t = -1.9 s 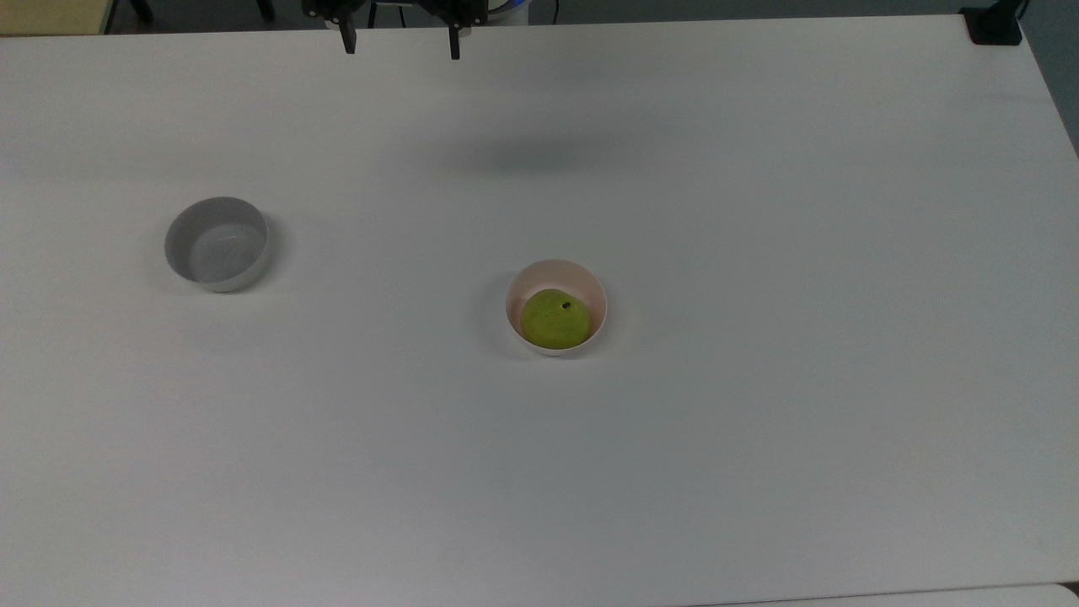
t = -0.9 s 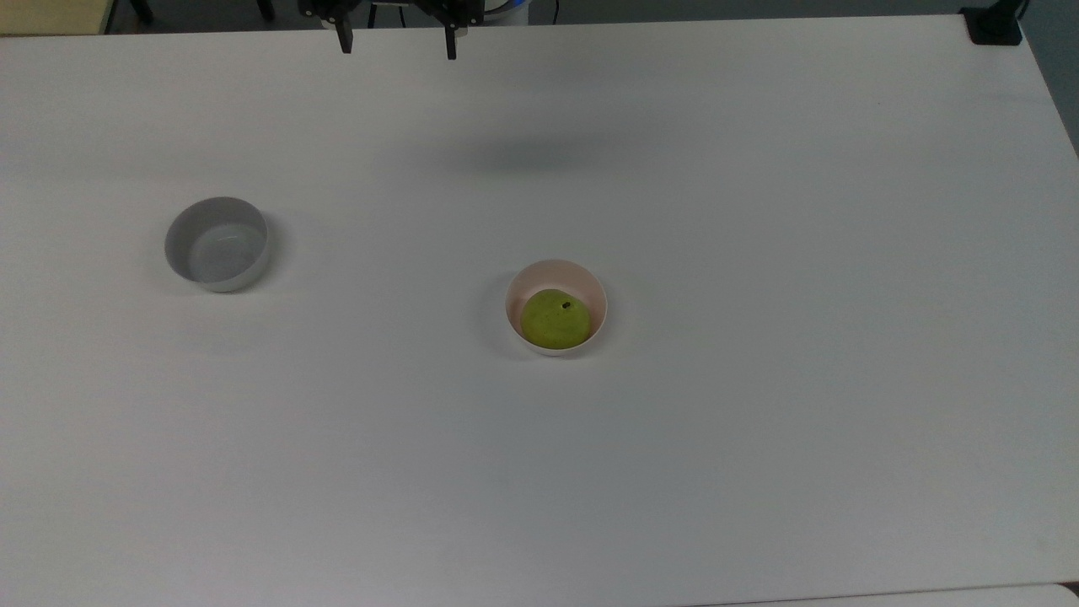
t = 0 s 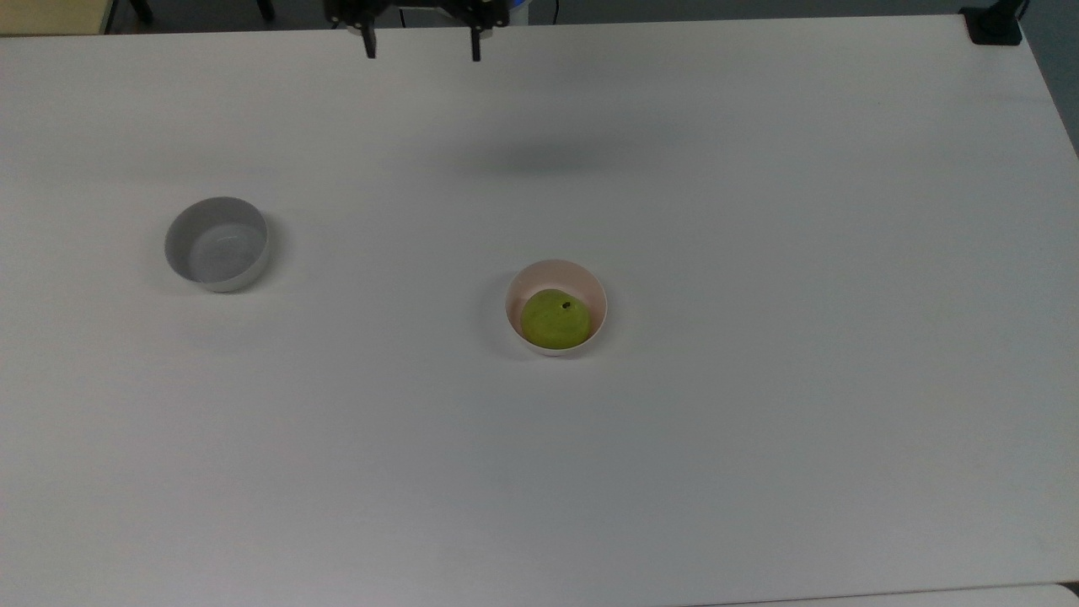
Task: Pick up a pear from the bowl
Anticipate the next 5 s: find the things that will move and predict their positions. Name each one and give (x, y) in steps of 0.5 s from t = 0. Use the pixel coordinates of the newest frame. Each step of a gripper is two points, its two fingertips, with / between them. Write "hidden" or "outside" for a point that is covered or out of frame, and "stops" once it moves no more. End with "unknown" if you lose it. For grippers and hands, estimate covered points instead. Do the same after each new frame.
gripper: (377, 53)/(471, 56) (479, 62)/(570, 53) (502, 122)/(589, 112) (516, 207)/(598, 197) (516, 272)/(594, 265) (519, 300)/(594, 293) (522, 310)/(590, 304) (526, 311)/(585, 305) (527, 311)/(584, 305) (527, 311)/(584, 305) (525, 294)/(584, 289)

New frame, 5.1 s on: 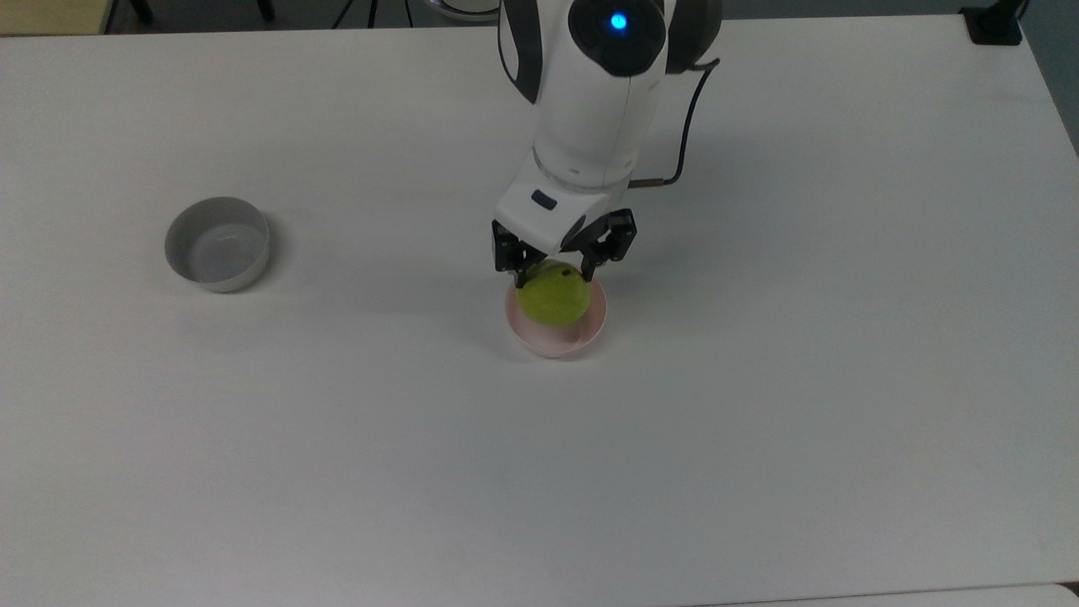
green pear: (553, 293) (545, 253) (483, 242) (376, 256) (330, 286) (343, 322) (351, 346) stops
gripper: (523, 281)/(583, 276) (514, 228)/(580, 224) (460, 226)/(528, 223) (325, 231)/(395, 228) (291, 267)/(360, 266) (312, 306)/(376, 304) (320, 330)/(381, 328) (322, 333)/(382, 330) (316, 331)/(390, 328) (307, 326)/(387, 323) (343, 247)/(430, 246)

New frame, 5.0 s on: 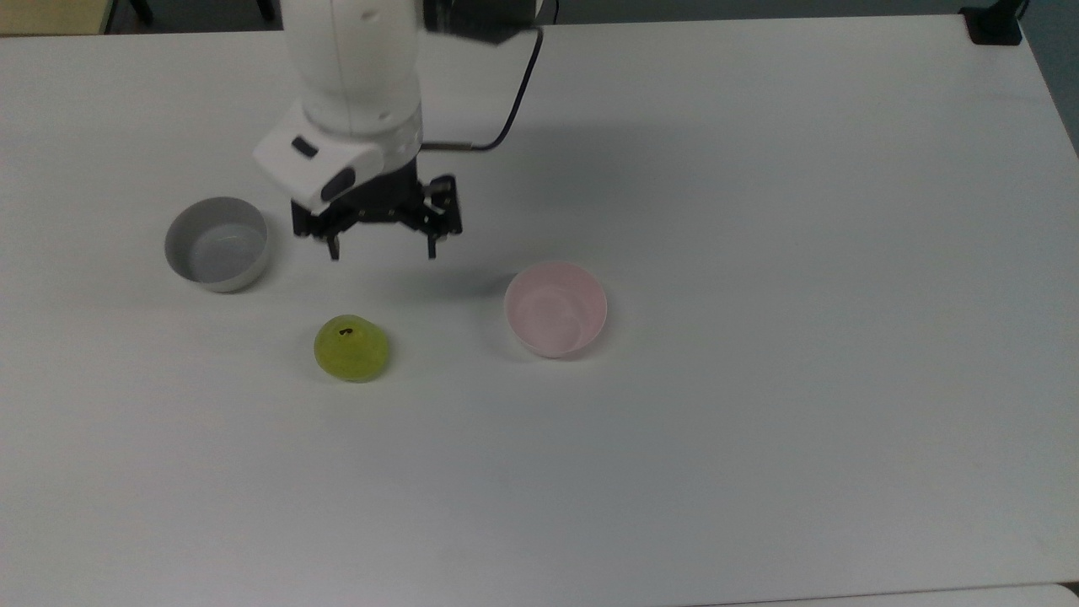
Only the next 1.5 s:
gripper: (340, 253)/(427, 252) (392, 149)/(484, 150) (386, 99)/(481, 100) (348, 77)/(445, 81)

